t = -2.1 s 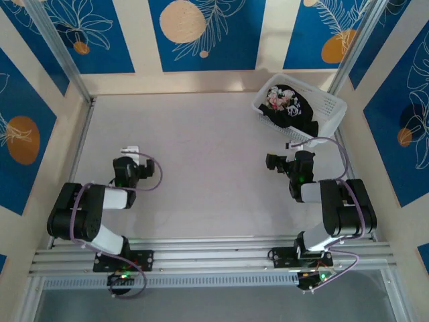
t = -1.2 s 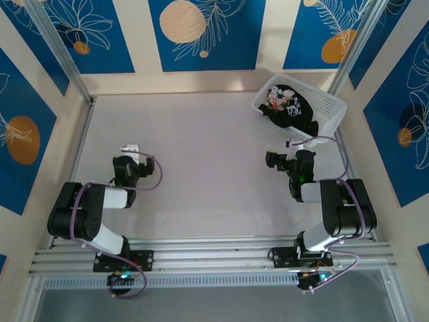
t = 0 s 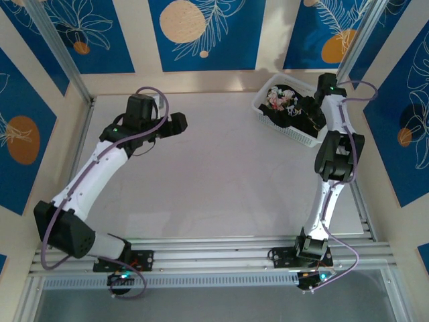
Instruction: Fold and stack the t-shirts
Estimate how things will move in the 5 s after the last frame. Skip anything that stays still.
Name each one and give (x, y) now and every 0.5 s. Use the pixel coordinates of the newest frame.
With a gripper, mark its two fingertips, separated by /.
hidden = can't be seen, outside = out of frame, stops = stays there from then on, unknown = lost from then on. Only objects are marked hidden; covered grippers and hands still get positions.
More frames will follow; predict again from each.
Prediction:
black floral t-shirt: (290, 109) (290, 109) (294, 99) (263, 116) (223, 140) (216, 154) (215, 154) (196, 160) (176, 166) (168, 170) (168, 170)
robot's left gripper: (163, 127)/(183, 122) (161, 130)/(180, 125) (156, 132)/(175, 127) (155, 137)/(174, 132) (131, 143)/(152, 135) (150, 180)/(170, 174) (201, 193)/(224, 193) (200, 158)/(200, 158) (123, 133)/(123, 133) (133, 156)/(134, 156) (130, 160)/(130, 160)
robot's right gripper: (299, 111)/(313, 124) (297, 125)/(302, 129) (306, 83)/(307, 84) (285, 9)/(285, 9) (172, 100)/(173, 100) (186, 134)/(201, 136) (261, 130)/(275, 139) (267, 132)/(280, 140) (256, 127)/(271, 137) (214, 157)/(228, 166) (200, 185)/(210, 192)

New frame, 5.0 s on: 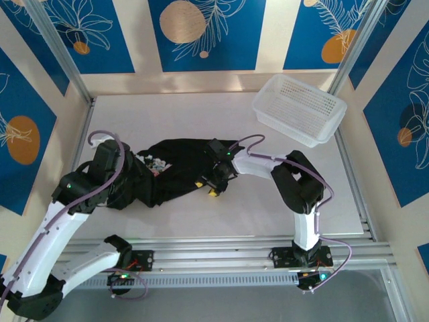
black floral t-shirt: (168, 170) (169, 170) (168, 166) (164, 151) (157, 122) (167, 133) (173, 146) (170, 148) (179, 146) (192, 146) (192, 146)
robot's left gripper: (130, 160)/(131, 160) (125, 165)/(125, 165) (125, 160)/(125, 160) (96, 121)/(97, 121) (45, 68)/(45, 68) (110, 45)/(110, 45) (114, 93)/(129, 81) (118, 169)/(132, 161) (119, 170)/(132, 160) (125, 183)/(140, 174) (136, 179)/(147, 173)
robot's right gripper: (200, 185)/(210, 192) (202, 180)/(202, 180) (204, 151)/(205, 152) (223, 104)/(224, 104) (287, 53)/(287, 53) (258, 36)/(258, 36) (239, 85)/(248, 94) (213, 173)/(222, 177) (223, 173)/(232, 177) (247, 161)/(258, 165) (251, 165)/(262, 170)

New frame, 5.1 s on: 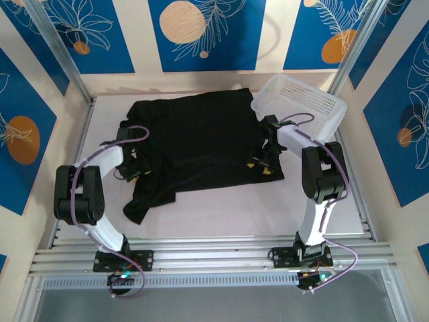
black floral t-shirt: (192, 146) (192, 146) (191, 141) (190, 138) (191, 138) (191, 138) (190, 138) (190, 138) (189, 140) (172, 128) (165, 140)
robot's left gripper: (137, 177)/(147, 173) (139, 164)/(139, 164) (120, 147)/(120, 147) (107, 136)/(117, 131) (122, 195)/(136, 187) (139, 195)/(149, 189) (125, 182)/(125, 182) (119, 187)/(119, 187) (118, 186)/(118, 186) (89, 131)/(89, 131) (31, 92)/(31, 92)
robot's right gripper: (251, 166)/(263, 171) (255, 171)/(266, 175) (257, 171)/(268, 174) (254, 167)/(265, 170) (256, 148)/(269, 153) (256, 160)/(269, 166) (270, 173)/(281, 181) (267, 178)/(277, 185) (271, 178)/(272, 178) (257, 118)/(258, 119) (273, 88)/(273, 88)

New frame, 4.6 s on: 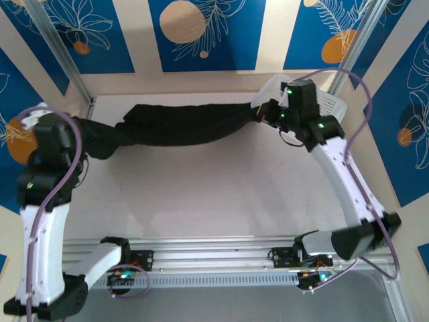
black floral t-shirt: (168, 125) (164, 144) (170, 125) (165, 117) (163, 122) (169, 143) (177, 153) (178, 156) (182, 160) (181, 152) (180, 149)
robot's left gripper: (76, 124)/(76, 124) (49, 81)/(49, 81) (69, 49)/(69, 49) (7, 27)/(7, 27) (119, 188)/(119, 188) (124, 204)/(124, 204) (115, 214)/(115, 214) (118, 224)/(118, 224) (118, 214)/(118, 214) (106, 178)/(106, 178) (110, 164)/(110, 164)
robot's right gripper: (260, 111)/(261, 111) (265, 85)/(265, 85) (241, 59)/(241, 59) (266, 15)/(266, 16) (245, 147)/(245, 147) (256, 171)/(257, 171) (270, 187)/(270, 187) (273, 192)/(273, 192) (273, 200)/(274, 200) (270, 182)/(271, 182) (268, 169)/(269, 169)

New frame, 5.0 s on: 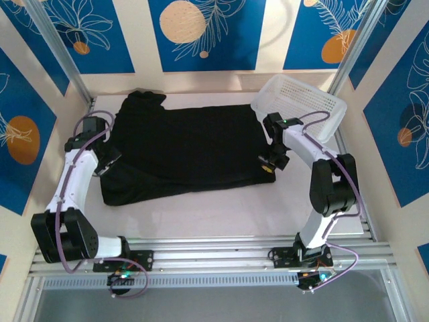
black floral t-shirt: (180, 149) (180, 147) (180, 146) (180, 146) (180, 146) (180, 146) (180, 149) (182, 165) stops
robot's left gripper: (110, 163)/(110, 163) (112, 150)/(112, 150) (114, 150)/(114, 150) (101, 159)/(116, 151) (100, 200)/(110, 187) (113, 201)/(116, 195) (106, 193)/(106, 193) (106, 213)/(106, 213) (113, 194)/(120, 185) (130, 198)/(136, 190) (135, 183)/(135, 183)
robot's right gripper: (268, 169)/(268, 169) (266, 161)/(266, 161) (263, 156)/(264, 156) (264, 154)/(275, 160) (265, 175)/(277, 184) (264, 173)/(272, 180) (268, 178)/(268, 179) (273, 203)/(274, 204) (268, 186)/(277, 193) (260, 179)/(269, 186) (261, 178)/(269, 186)

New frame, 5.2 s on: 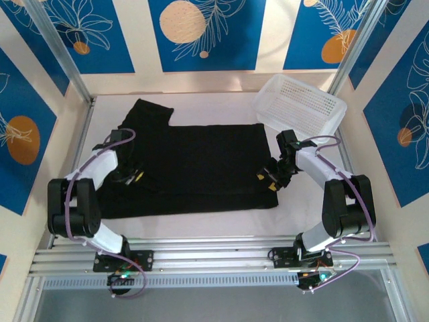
robot's left gripper: (139, 176)/(139, 176) (152, 161)/(152, 161) (157, 163)/(161, 162) (134, 169)/(148, 164) (140, 197)/(150, 191) (141, 195)/(150, 189) (141, 194)/(150, 187) (129, 194)/(134, 189) (113, 205)/(117, 201) (109, 206)/(113, 202) (102, 210)/(108, 204)
robot's right gripper: (261, 178)/(270, 186) (262, 178)/(271, 185) (264, 177)/(272, 185) (263, 178)/(271, 187) (260, 180)/(267, 191) (260, 176)/(266, 188) (267, 170)/(269, 176) (265, 175)/(268, 181) (261, 195)/(266, 200) (264, 202)/(270, 207) (265, 207)/(271, 212)

